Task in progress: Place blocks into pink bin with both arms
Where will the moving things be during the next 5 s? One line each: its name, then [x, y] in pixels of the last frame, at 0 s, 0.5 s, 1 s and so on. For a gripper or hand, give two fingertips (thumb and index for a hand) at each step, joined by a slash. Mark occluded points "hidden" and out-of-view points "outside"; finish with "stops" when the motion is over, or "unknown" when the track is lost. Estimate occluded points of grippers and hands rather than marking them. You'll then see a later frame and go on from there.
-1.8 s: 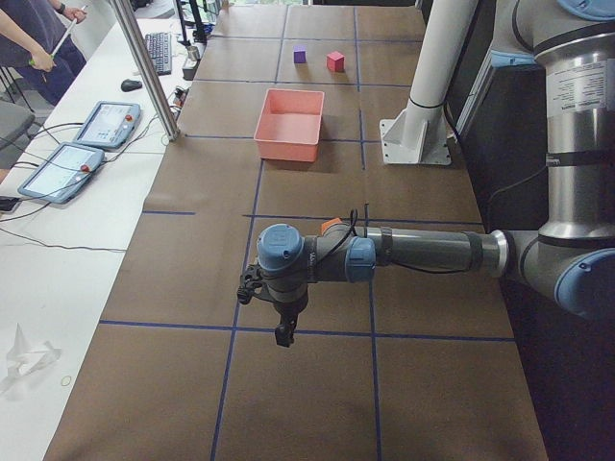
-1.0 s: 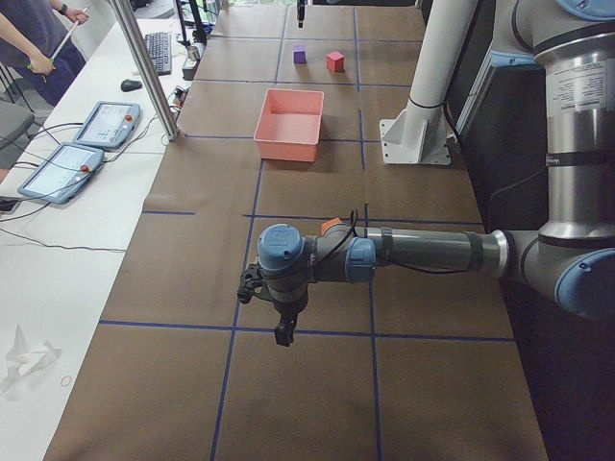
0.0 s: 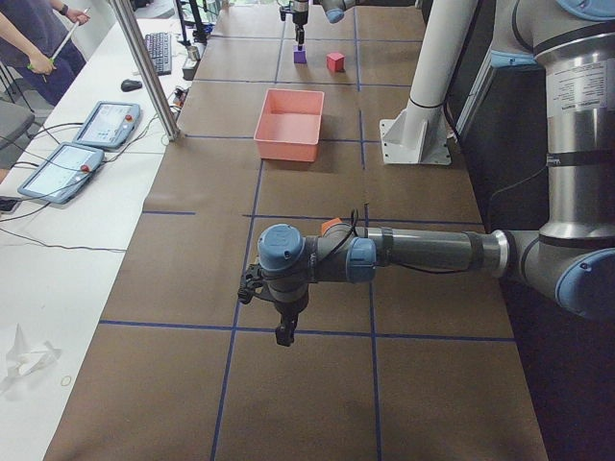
purple block: [300, 55] [300, 55] [299, 55] [298, 55] [287, 54] [281, 62] [289, 89] [288, 97] [287, 105] [286, 112] [286, 112]
hand on the left: [53, 64]/[48, 73] [53, 65]/[48, 74] [54, 67]/[49, 75] [55, 68]/[50, 77] [61, 72]/[57, 80] [68, 77]/[63, 85] [74, 88]/[67, 95] [74, 90]/[67, 97] stops
hand on the right: [86, 13]/[87, 20] [86, 13]/[87, 20] [84, 12]/[85, 18] [82, 10]/[83, 16] [73, 12]/[75, 19] [65, 15]/[68, 22] [59, 19]/[60, 27] [58, 20]/[59, 28] stops
robot's left gripper: [290, 340]/[301, 307] [290, 340]/[301, 306] [290, 340]/[301, 307] [291, 340]/[301, 307] [290, 340]/[301, 306] [287, 335]/[299, 302] [272, 321]/[287, 290] [248, 298]/[268, 271] [243, 288]/[264, 266] [241, 286]/[261, 266] [254, 274]/[272, 254]
robot's right gripper: [302, 51]/[300, 43] [303, 54]/[300, 46] [305, 59]/[302, 50] [303, 61]/[301, 54] [292, 57]/[290, 51] [282, 68]/[284, 62] [290, 96]/[294, 89] [290, 97]/[295, 87] [281, 73]/[283, 62] [281, 36]/[278, 27] [288, 21]/[283, 12]

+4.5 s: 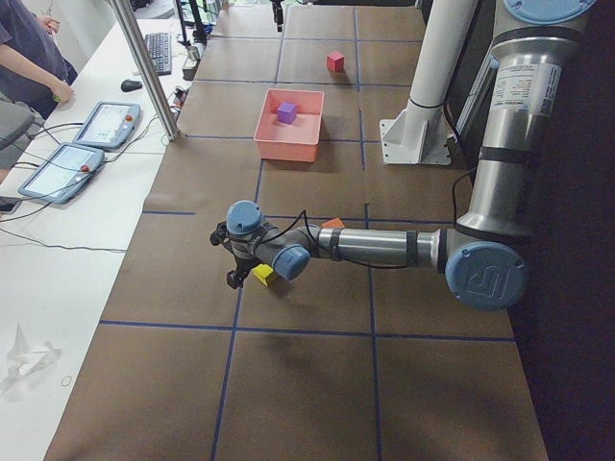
yellow block: [265, 273] [267, 272] [268, 269] [268, 260] [268, 251] [280, 195] [291, 137] [301, 128] [307, 143] stops
robot's left gripper: [241, 285]/[262, 264] [255, 274]/[272, 254] [260, 274]/[276, 255] [266, 273]/[279, 258] [262, 258]/[273, 245] [252, 188]/[260, 174] [283, 131]/[286, 120] [297, 123]/[300, 110] stops
robot's right gripper: [281, 34]/[279, 25] [288, 21]/[283, 12] [290, 21]/[285, 12] [293, 21]/[288, 13] [295, 21]/[289, 13] [295, 22]/[290, 13] [294, 29]/[290, 21] [303, 42]/[299, 34] [323, 51]/[316, 44] [335, 59]/[326, 51] [340, 64]/[331, 56]

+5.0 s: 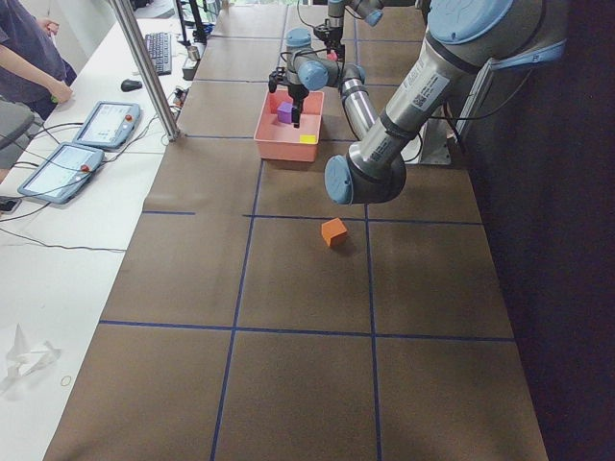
red block: [335, 61] [335, 61] [329, 60] [320, 57] [315, 67] [311, 85] [303, 115] stops
orange block: [333, 232] [333, 232] [333, 232] [333, 232] [333, 232] [333, 232] [333, 232] [333, 232] [334, 231] [335, 229] [333, 220]
robot's left gripper: [297, 128]/[300, 113] [284, 141]/[292, 126] [266, 167]/[281, 151] [273, 202]/[292, 186] [288, 231]/[307, 215] [294, 231]/[314, 215] [309, 229]/[329, 214] [320, 231]/[341, 217] [326, 236]/[347, 222] [331, 237]/[346, 226] [330, 229]/[344, 220]
robot's right gripper: [340, 65]/[331, 57] [342, 66]/[334, 59] [341, 66]/[336, 60] [329, 62]/[327, 56] [314, 59]/[315, 53] [311, 75]/[317, 66] [312, 76]/[318, 65] [313, 73]/[318, 62] [313, 73]/[318, 62] [313, 73]/[318, 62] [309, 66]/[312, 55]

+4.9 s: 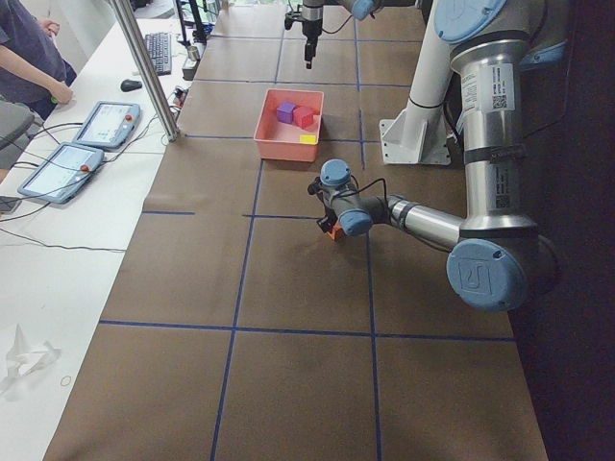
orange block: [336, 228] [324, 198] [313, 172] [308, 156] [302, 139] [298, 128] hidden hidden hidden [298, 128] [298, 128]
hand on the left: [73, 94]/[65, 103] [73, 95]/[65, 103] [73, 94]/[65, 103] [73, 92]/[65, 100] [72, 89]/[65, 98] [72, 87]/[65, 96] outside outside outside [60, 98]/[52, 105] [60, 100]/[53, 107]
hand on the right: [56, 23]/[56, 33] [56, 24]/[56, 33] [56, 25]/[56, 35] [55, 29]/[57, 38] [55, 32]/[57, 41] [56, 34]/[59, 43] [61, 30]/[63, 40] [58, 22]/[59, 33] [50, 12]/[49, 22] [44, 5]/[42, 13] outside
robot's left gripper: [331, 232]/[345, 222] [319, 213]/[333, 203] [304, 169]/[316, 159] [294, 128]/[303, 117] [285, 114]/[295, 100] [280, 122]/[292, 108] [252, 161]/[270, 147] [237, 233]/[255, 212] [252, 301]/[269, 273] [268, 325]/[282, 293] [266, 318]/[280, 287]
robot's right gripper: [311, 70]/[315, 58] [305, 55]/[306, 44] [304, 39]/[301, 28] [310, 16]/[304, 7] [320, 4]/outside outside outside outside stops

